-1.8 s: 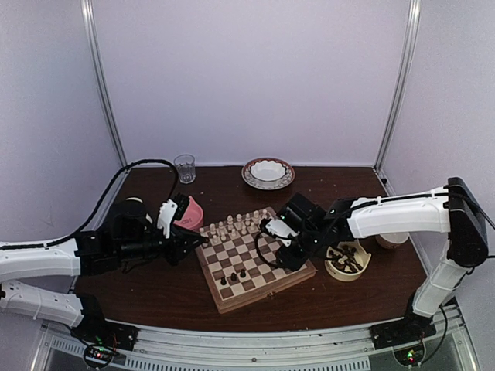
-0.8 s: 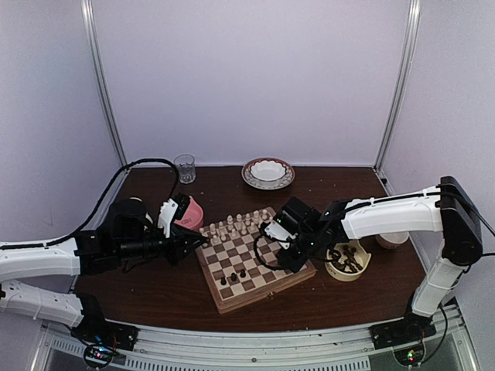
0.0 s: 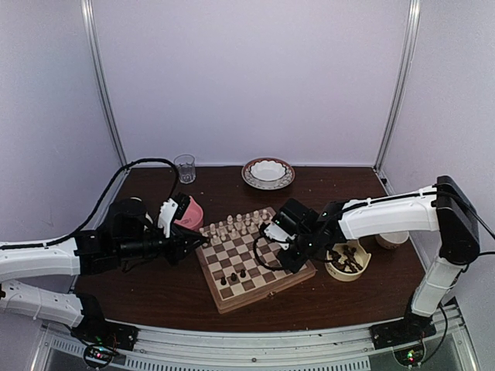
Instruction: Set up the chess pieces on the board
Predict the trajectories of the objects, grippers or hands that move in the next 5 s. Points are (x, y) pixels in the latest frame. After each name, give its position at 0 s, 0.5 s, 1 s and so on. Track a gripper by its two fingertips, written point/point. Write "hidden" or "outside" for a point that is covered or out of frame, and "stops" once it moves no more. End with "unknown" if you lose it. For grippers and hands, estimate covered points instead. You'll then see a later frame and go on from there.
dark chess bishop: (206, 240) (206, 240) (206, 240) (206, 240) (206, 240) (205, 240) (204, 238) (203, 236) (204, 236) (202, 238) (208, 229)
robot's left gripper: (201, 236)/(204, 239) (201, 236)/(204, 238) (201, 236)/(204, 239) (202, 237)/(204, 239) (202, 237)/(204, 239) (202, 237)/(204, 239) (200, 234)/(203, 236) (197, 232)/(200, 234) (199, 233)/(202, 235) (196, 236)/(199, 239) (201, 226)/(204, 228)
robot's right gripper: (283, 262)/(285, 260) (276, 256)/(278, 254) (262, 263)/(263, 261) (255, 268)/(256, 266) (254, 270)/(256, 268) (252, 272)/(261, 259) (268, 234)/(289, 216) (312, 212)/(328, 199) (287, 239)/(303, 220) (284, 241)/(305, 220) (277, 246)/(300, 226)

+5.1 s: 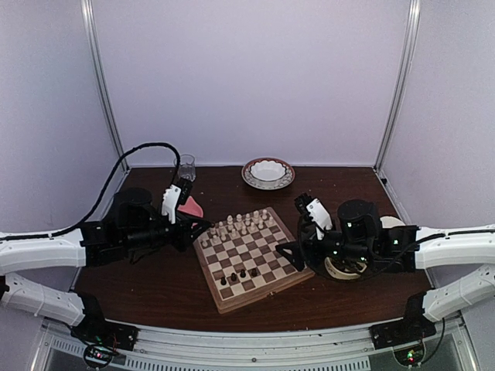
dark chess bishop: (210, 226) (216, 228) (201, 223) (203, 232) (211, 240) (209, 238) (209, 238) (210, 239) (210, 240) (210, 240) (221, 243)
robot's left gripper: (205, 222)/(208, 223) (210, 225)/(213, 227) (196, 220)/(199, 222) (196, 229)/(199, 231) (206, 237)/(209, 240) (204, 235)/(206, 237) (204, 235)/(206, 237) (204, 236)/(207, 238) (205, 237)/(207, 239) (205, 237)/(208, 240) (217, 239)/(220, 242)
robot's right gripper: (277, 247)/(300, 228) (275, 245)/(298, 226) (271, 240)/(294, 223) (259, 258)/(273, 243) (255, 266)/(265, 251) (255, 274)/(264, 261) (255, 275)/(263, 263) (254, 275)/(261, 264) (254, 275)/(261, 263) (251, 277)/(261, 261) (254, 264)/(266, 246)

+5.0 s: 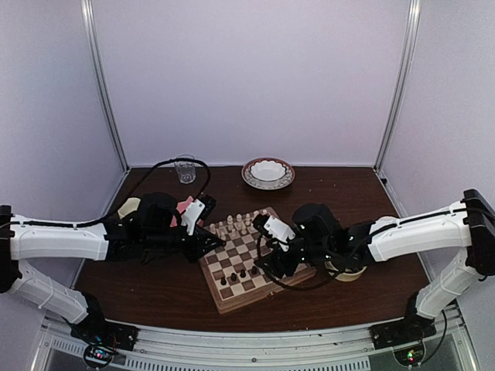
robot's left gripper: (218, 240)/(221, 242) (217, 246)/(220, 248) (217, 252)/(221, 255) (237, 256)/(239, 260) (247, 272)/(249, 276) (249, 278)/(251, 282) (248, 279)/(250, 283) (247, 278)/(249, 282) (247, 279)/(249, 283) (246, 276)/(251, 287) (241, 266)/(247, 278)
robot's right gripper: (255, 263)/(267, 246) (268, 249)/(283, 233) (272, 243)/(289, 228) (288, 230)/(307, 218) (299, 224)/(320, 214) stops

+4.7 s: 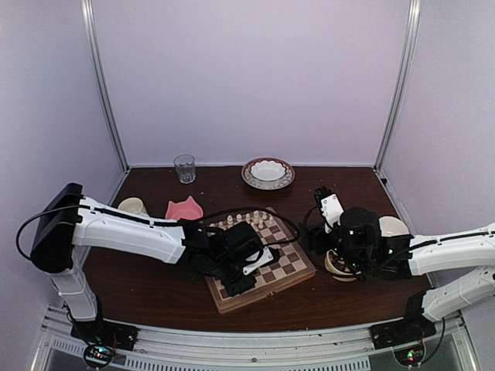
robot's left gripper: (246, 275)/(251, 286) (232, 253)/(240, 267) (196, 232)/(209, 242) (188, 230)/(201, 239) (186, 229)/(198, 238) (185, 227)/(196, 236) (183, 225)/(195, 234) (186, 228)/(197, 238) stops
robot's right gripper: (300, 223)/(321, 214) (307, 223)/(328, 215) (338, 223)/(354, 222) (339, 237)/(354, 236) (338, 244)/(350, 243) (340, 240)/(351, 240) (341, 247)/(351, 246) (340, 250)/(349, 249) (341, 252)/(350, 251) (342, 252)/(349, 251) (343, 244)/(351, 244)

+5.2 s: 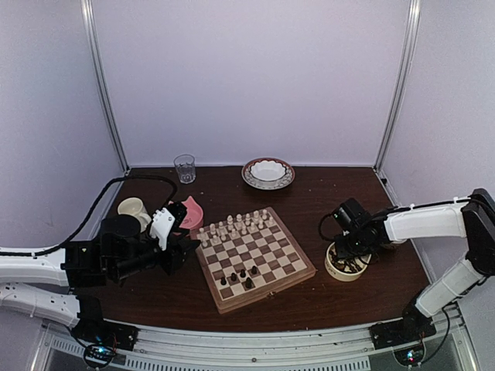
robot's right gripper: (340, 250)/(350, 249) (339, 250)/(345, 249) (341, 243)/(347, 243) (343, 249)/(352, 248) (341, 250)/(350, 249) (340, 251)/(345, 250) (345, 241)/(349, 241) (342, 248)/(353, 247) (343, 246)/(355, 243) (343, 256)/(354, 252) (343, 252)/(347, 250)

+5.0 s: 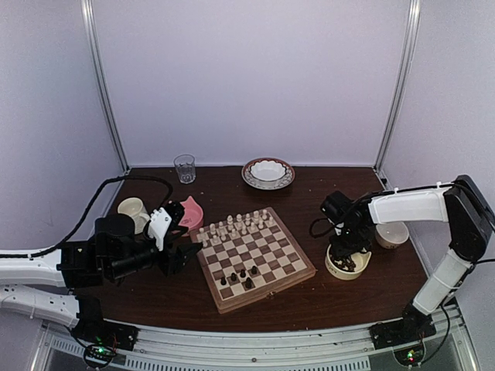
tall dark chess piece: (348, 258) (359, 251) (358, 251) (357, 250) (361, 247) (358, 245) (341, 245) (304, 249) (265, 256) (241, 263) (232, 269)
robot's left gripper: (187, 229)/(201, 245) (189, 231)/(203, 247) (199, 242)/(211, 258) (200, 242)/(212, 258) (200, 241)/(212, 257) (200, 241)/(213, 257) (200, 240)/(212, 256) (207, 247)/(219, 263) (219, 254)/(227, 272) (227, 261)/(232, 279) (229, 267)/(231, 272)
robot's right gripper: (343, 252)/(348, 250) (352, 238)/(357, 237) (349, 238)/(353, 237) (352, 241)/(357, 239) (358, 235)/(363, 234) (354, 233)/(359, 232) (351, 232)/(355, 231) (307, 231)/(311, 230) (252, 243)/(256, 242) (230, 246)/(233, 244) (221, 252)/(224, 249)

